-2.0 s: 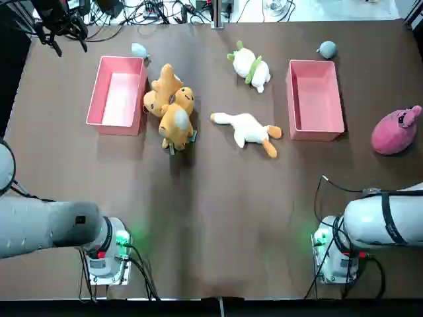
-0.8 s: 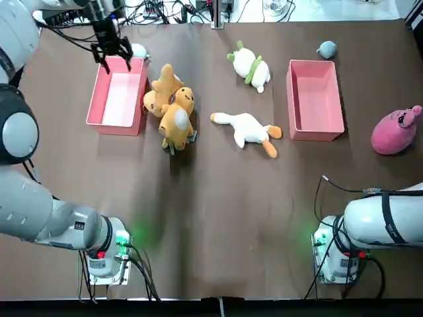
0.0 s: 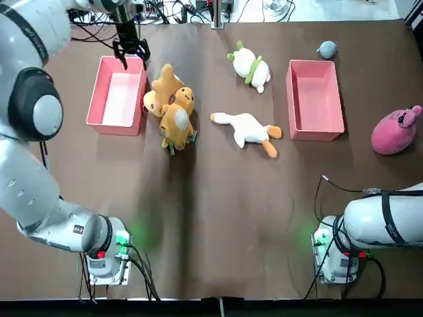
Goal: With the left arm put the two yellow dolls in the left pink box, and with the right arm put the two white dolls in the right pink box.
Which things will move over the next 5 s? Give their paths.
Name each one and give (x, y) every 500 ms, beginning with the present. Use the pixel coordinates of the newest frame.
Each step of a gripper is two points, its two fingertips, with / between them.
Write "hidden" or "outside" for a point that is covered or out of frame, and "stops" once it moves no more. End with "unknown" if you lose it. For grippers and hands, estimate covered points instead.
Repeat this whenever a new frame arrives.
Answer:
yellow plush doll: (163, 92) (163, 92) (162, 92) (162, 91) (162, 91) (139, 87) (107, 82) (108, 99) (110, 104) (111, 102) (112, 100)
left gripper: (126, 69)/(146, 68) (142, 69)/(160, 72) (150, 70)/(165, 74) (154, 71)/(166, 74) (158, 72)/(166, 75) (134, 69)/(142, 71) (101, 65)/(110, 66) (104, 80)/(113, 83) (108, 84)/(117, 87) (110, 80)/(120, 84) (111, 77)/(123, 81)
right gripper: outside outside outside outside (271, 65)/(273, 57) (263, 64)/(268, 56) (251, 63)/(260, 56) (249, 67)/(257, 60) (250, 69)/(257, 63) (252, 70)/(257, 65) (254, 71)/(257, 67)

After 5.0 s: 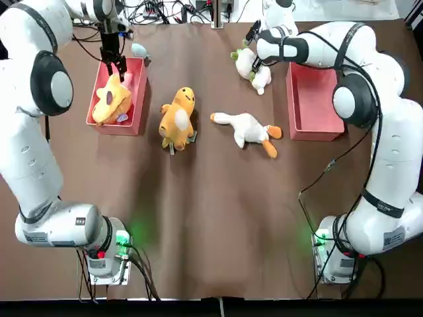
yellow plush doll with white belly: (177, 120) (177, 120) (177, 120) (177, 120) (177, 120) (177, 122) (175, 122) (166, 116) (152, 103) (127, 81) (111, 65)
white and green plush doll: (252, 68) (265, 57) (282, 50) (311, 73) (317, 97) (315, 110) stops
left gripper: (111, 77)/(123, 81) (133, 84)/(149, 85) (154, 92)/(173, 91) (161, 103)/(179, 100) (164, 109)/(181, 107) (165, 112)/(178, 112) (166, 111)/(173, 112) (160, 104)/(165, 105) (147, 91)/(152, 91) (124, 69)/(129, 69) (110, 54)/(114, 54)
right gripper: (254, 71)/(257, 67) (267, 58)/(270, 54) (284, 50)/(286, 46) (315, 74)/(318, 70) (323, 100)/(326, 96) (320, 112)/(324, 108) (319, 116)/(324, 109) (313, 107)/(318, 97) (283, 110)/(289, 97) (251, 129)/(258, 115) (245, 134)/(252, 120)

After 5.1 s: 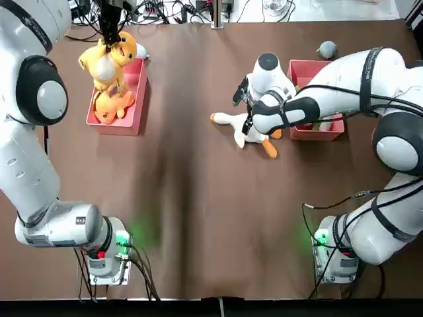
yellow plush doll with white belly: (108, 61) (109, 59) (113, 70) (118, 83) (118, 90) (123, 94) stops
white plush goose: (249, 129) (249, 130) (258, 110) (272, 85) (304, 73) (314, 81) (313, 82) stops
left gripper: (106, 51)/(111, 50) (109, 49)/(113, 48) (113, 59)/(118, 58) (117, 71)/(121, 71) (115, 78)/(120, 79) (117, 81)/(125, 85) (98, 63)/(113, 66) (78, 46)/(100, 47) (61, 31)/(90, 31) (61, 35)/(89, 33) (61, 39)/(88, 36)
right gripper: (245, 135)/(252, 120) (246, 131)/(250, 123) (256, 108)/(260, 102) (270, 82)/(274, 77) (303, 68)/(306, 63) (314, 74)/(318, 69) (320, 66)/(329, 59) (325, 58)/(340, 50) (332, 50)/(351, 40) (347, 37)/(370, 30) (363, 25)/(389, 20)

